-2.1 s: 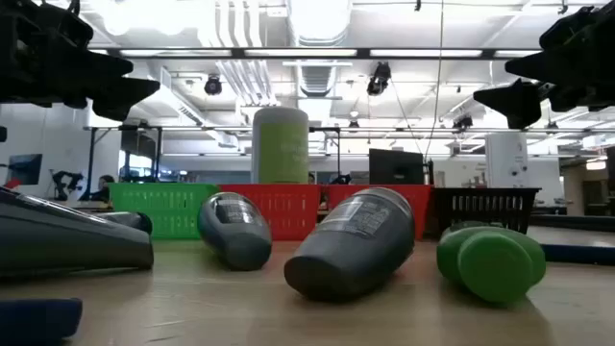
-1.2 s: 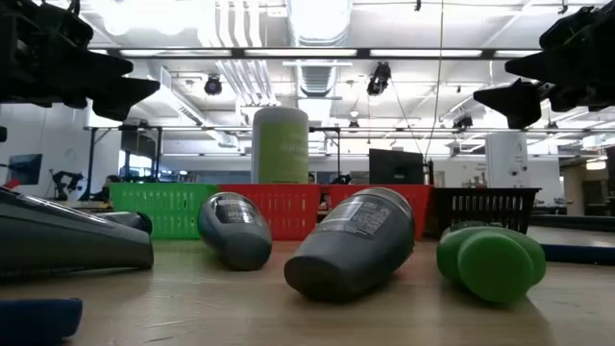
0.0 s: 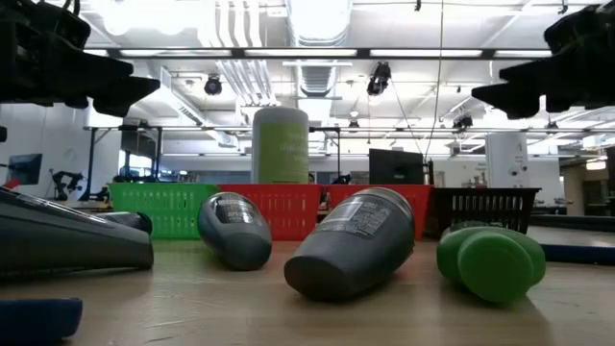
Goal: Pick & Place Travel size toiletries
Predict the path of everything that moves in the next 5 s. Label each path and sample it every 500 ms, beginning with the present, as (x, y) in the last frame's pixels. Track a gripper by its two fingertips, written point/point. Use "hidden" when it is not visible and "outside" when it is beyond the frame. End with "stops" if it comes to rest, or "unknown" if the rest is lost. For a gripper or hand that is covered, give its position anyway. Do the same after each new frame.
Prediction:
robot's left gripper: (157, 94)/(131, 81) (161, 67)/(151, 24) (161, 78)/(156, 37) (142, 124)/(162, 94) (108, 135)/(141, 125) (122, 131)/(153, 123) (130, 127)/(161, 121) (141, 124)/(161, 121) (152, 122)/(164, 122) (151, 126)/(160, 126) (162, 123)/(169, 123)
robot's right gripper: (498, 74)/(472, 95) (476, 46)/(469, 97) (475, 53)/(470, 102) (472, 65)/(470, 114) (462, 94)/(470, 143) (457, 84)/(471, 134) (475, 90)/(514, 130) (514, 74)/(588, 106) outside outside outside

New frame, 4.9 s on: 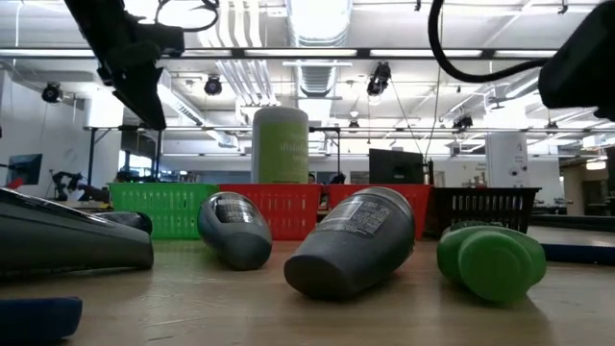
small gray toiletry bottle: hidden hidden hidden hidden hidden hidden hidden (551, 109) (385, 84) (345, 47) (339, 37)
robot's left gripper: (157, 124)/(163, 125) (166, 122)/(172, 123) (170, 122)/(176, 123) (171, 122)/(178, 123) (172, 122)/(179, 123) (174, 121)/(180, 122) (175, 121)/(182, 122) (213, 103)/(216, 90) (271, 29)/(271, 19) (279, 25)/outside (299, 32)/(312, 7)
robot's right gripper: outside outside outside outside outside outside outside (480, 101)/(533, 122) (368, 77)/(385, 95) (347, 39)/(357, 60) (339, 23)/(347, 44)

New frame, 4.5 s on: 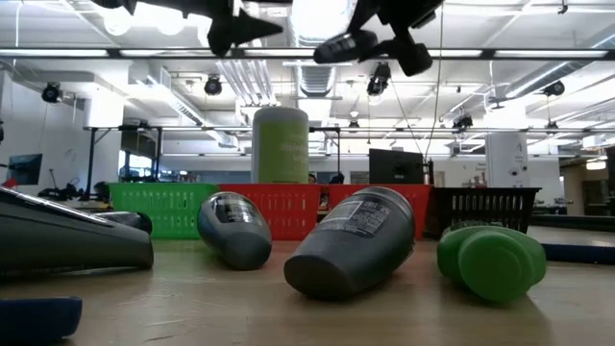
small gray toiletry bottle: (345, 47) (339, 37) (333, 28) (327, 25) (320, 32) (297, 43) (205, 72) (176, 131) (176, 171) (169, 212) (167, 216)
robot's left gripper: (279, 25)/outside (299, 32)/(312, 7) (313, 36)/(327, 13) (317, 32)/(330, 11) (321, 24)/(328, 12) (297, 47)/(306, 42) (198, 80)/(212, 71) (173, 135)/(189, 130) (167, 168)/(184, 166) (169, 183)/(197, 178) (148, 141)/(171, 124)
robot's right gripper: (347, 39)/(357, 60) (339, 23)/(347, 44) (336, 14)/(344, 36) (336, 14)/(343, 37) (332, 14)/(340, 37) (344, 9)/(361, 45) (396, 29)/(424, 59) (405, 35)/(433, 60) (404, 37)/(433, 64) (405, 39)/(432, 65) (412, 56)/(443, 87)

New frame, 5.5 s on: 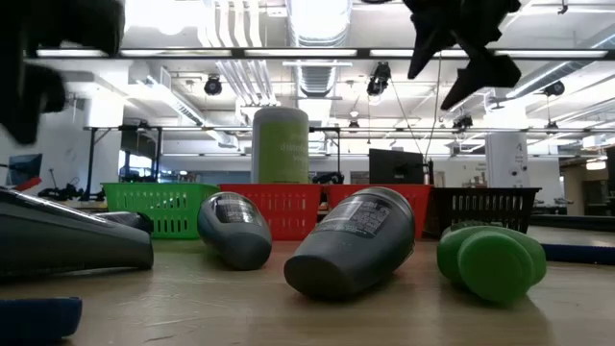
small gray toiletry bottle: (58, 235) (58, 235) (58, 235) (58, 235) (58, 235) (58, 235) (58, 235) (61, 235) (68, 235) (70, 234) (82, 196)
dark gray squeeze tube: (94, 237) (94, 237) (94, 237) (94, 237) (94, 237) (94, 237) (94, 237) (93, 237) (89, 237) (79, 235) (69, 233)
robot's left gripper: (30, 136)/(9, 91) (4, 162)/outside (63, 127)/(16, 74) (130, 114)/(113, 75) (73, 138)/(34, 83) (37, 169)/outside (55, 133)/outside (9, 191)/outside outside (11, 245)/outside (21, 231)/outside
robot's right gripper: (410, 82)/(443, 111) (404, 99)/(446, 126) (408, 96)/(442, 123) (428, 84)/(460, 119) (447, 109)/(482, 135) (441, 121)/(468, 139) (439, 124)/(462, 140) (437, 125)/(460, 140) stops

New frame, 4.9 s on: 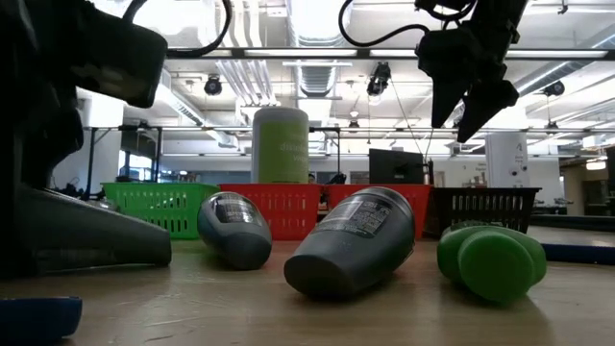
small gray toiletry bottle: (73, 233) (125, 95) (193, 138) (172, 197) (171, 202) stops
robot's left gripper: (23, 251)/outside (123, 112)/(154, 90) (186, 160)/(217, 143) (175, 173)/(214, 155) (186, 94)/(213, 70) (133, 99)/(134, 79) (134, 100)/(104, 82) (232, 95)/(186, 100) (277, 137)/(219, 144) (272, 155)/(212, 159) (259, 179)/(182, 185)
robot's right gripper: (436, 129)/(460, 143) (436, 129)/(459, 143) (434, 128)/(459, 143) (435, 129)/(459, 143) (418, 98)/(446, 132) (403, 79)/(461, 135) (394, 91)/(458, 120) (446, 95)/(498, 117) (482, 87)/(527, 115) (485, 89)/(529, 118) (485, 94)/(530, 121)

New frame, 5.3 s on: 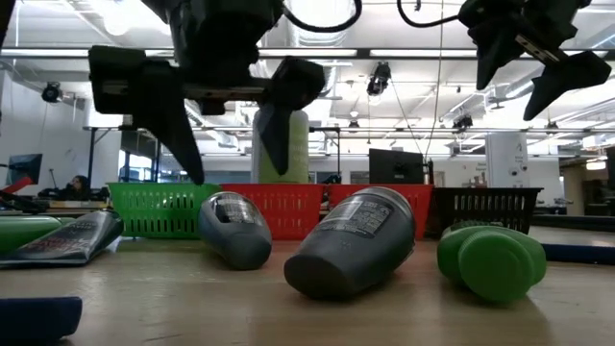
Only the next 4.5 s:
gray bottle with blue label: (234, 231) (234, 231) (237, 231) (226, 192) (212, 143) (197, 125) (181, 152) (171, 175) (185, 183) (185, 183)
robot's left gripper: (279, 171)/(201, 181) (268, 216)/(187, 227) (257, 224)/(197, 232) (249, 185)/(204, 188) (226, 118)/(222, 112) (163, 137)/(188, 129) (145, 173)/(174, 161) (151, 180)/(181, 167) (153, 167)/(191, 148) (198, 90)/(204, 62)
robot's right gripper: (481, 91)/(526, 120) (480, 92)/(526, 120) (480, 93)/(525, 121) (480, 93)/(525, 121) (480, 94)/(524, 122) (477, 95)/(522, 122) (476, 96)/(520, 123) (476, 96)/(520, 123) (474, 95)/(519, 122) (444, 83)/(484, 125)

